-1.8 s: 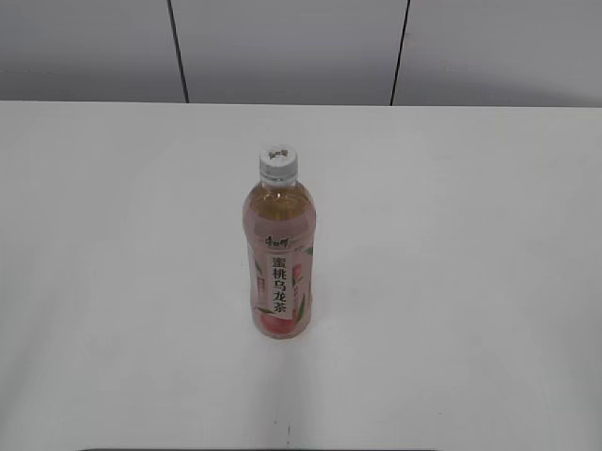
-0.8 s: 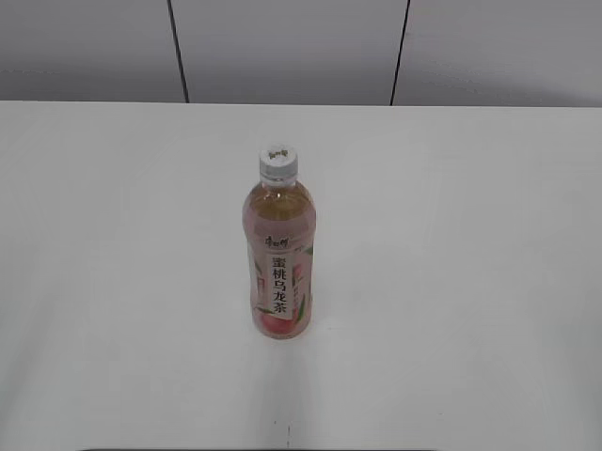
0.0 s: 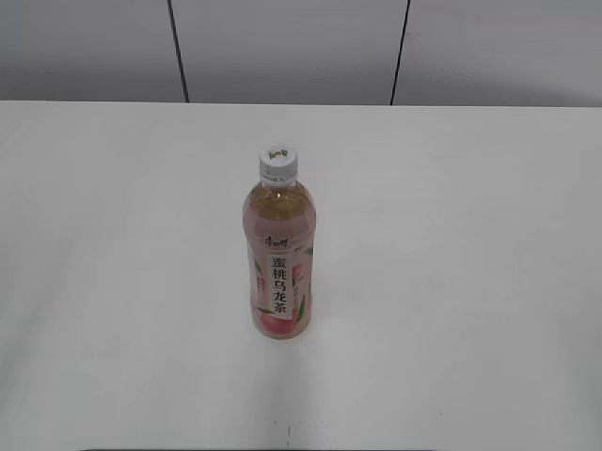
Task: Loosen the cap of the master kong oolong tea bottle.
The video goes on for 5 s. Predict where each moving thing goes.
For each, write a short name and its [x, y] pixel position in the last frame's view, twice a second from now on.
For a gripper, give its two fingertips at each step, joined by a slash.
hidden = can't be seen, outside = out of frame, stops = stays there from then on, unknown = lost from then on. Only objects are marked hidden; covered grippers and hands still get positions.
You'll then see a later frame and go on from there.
robot's left gripper: outside outside outside [81, 108]/[119, 119] [174, 187]/[196, 211] [186, 205]/[210, 246] [213, 217]/[234, 262] [238, 206]/[265, 247] [284, 196]/[310, 238] [304, 200]/[329, 240] [304, 215]/[325, 245]

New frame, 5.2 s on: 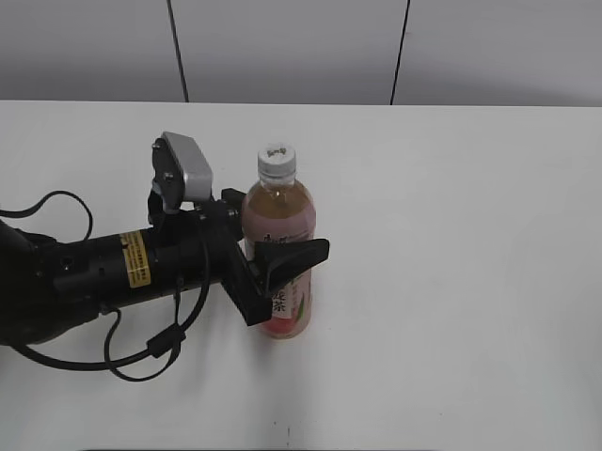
robot's right gripper: outside outside outside outside [559, 110]/[600, 88] [378, 59]/[406, 43] [272, 70]/[316, 57] [263, 123]/[309, 114] [261, 150]/[301, 142] [252, 143]/[293, 132] [246, 142]/[287, 129]

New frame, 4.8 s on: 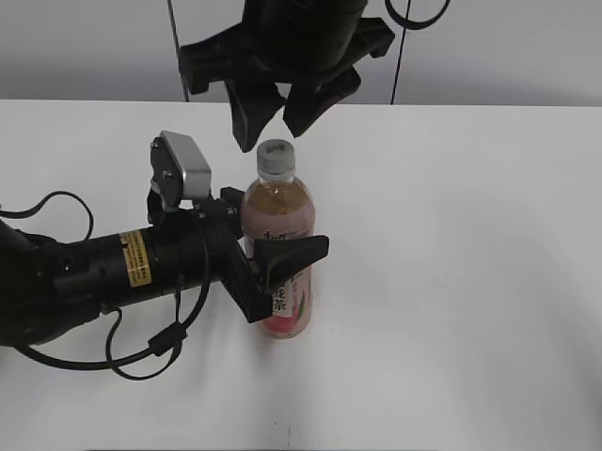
robot's right gripper: [248, 139]/[288, 127] [256, 147]/[295, 133] [256, 158]/[293, 143] [257, 161]/[282, 148] [260, 169]/[270, 146] [268, 171]/[260, 145] [283, 168]/[256, 148] [291, 158]/[257, 152] [293, 158]/[258, 148] [300, 162]/[260, 117] [248, 149]/[249, 95]

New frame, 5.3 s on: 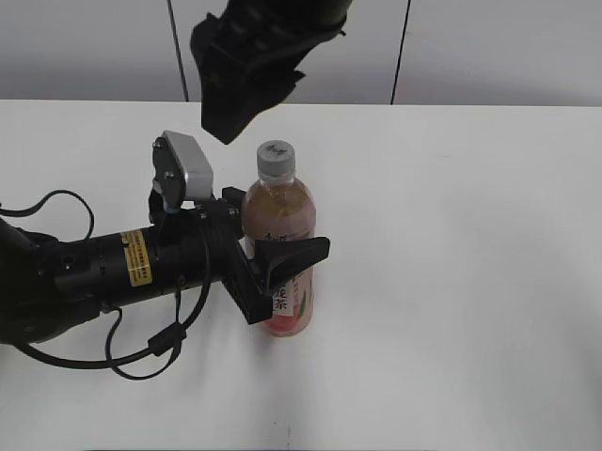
white bottle cap: [277, 158] [277, 158] [277, 158] [277, 158] [277, 158] [278, 158] [279, 160] [279, 161] [279, 160] [291, 149] [321, 121]
robot's right gripper: [225, 122]/[260, 81] [233, 147]/[287, 126] [260, 157]/[314, 136] [251, 139]/[300, 120] [256, 172]/[296, 151] [271, 170]/[291, 152] [283, 176]/[281, 150] [295, 173]/[270, 152] [297, 161]/[264, 154] [296, 157]/[263, 152] [300, 128]/[265, 123]

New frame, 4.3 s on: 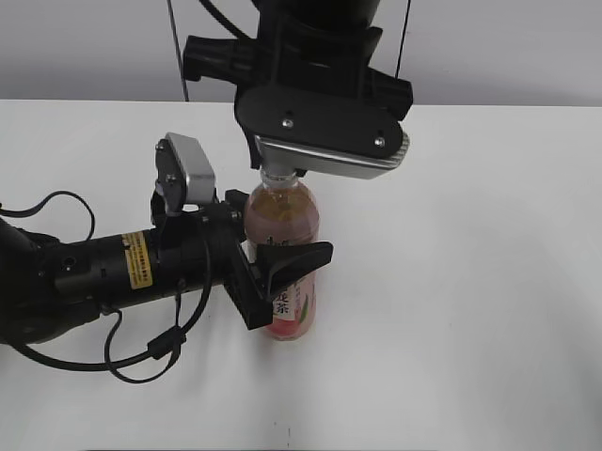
white bottle cap: [279, 159] [310, 131] [341, 104] [386, 107] [487, 235] [474, 300] [469, 320] [476, 323] stops
robot's right gripper: [296, 157]/[263, 152] [297, 147]/[264, 142] [316, 121]/[282, 112] [401, 110]/[396, 85] [476, 249]/[488, 233] [464, 316]/[478, 300] [458, 297]/[498, 274] [551, 321]/outside outside outside outside

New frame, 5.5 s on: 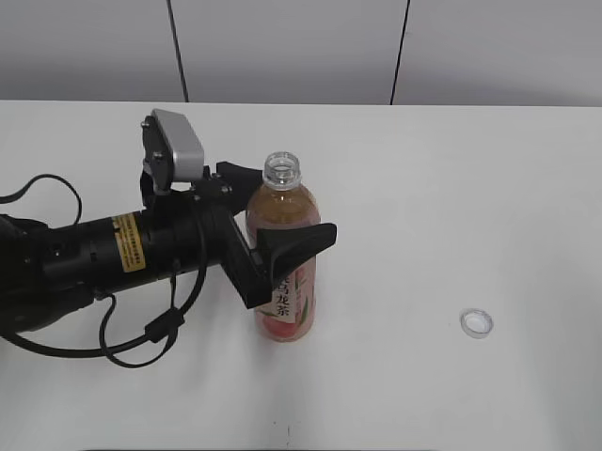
robot's left gripper: [304, 187]/[329, 225] [300, 128]/[328, 167] [259, 83]/[295, 126] [137, 76]/[187, 100] outside/[49, 70] outside outside stops

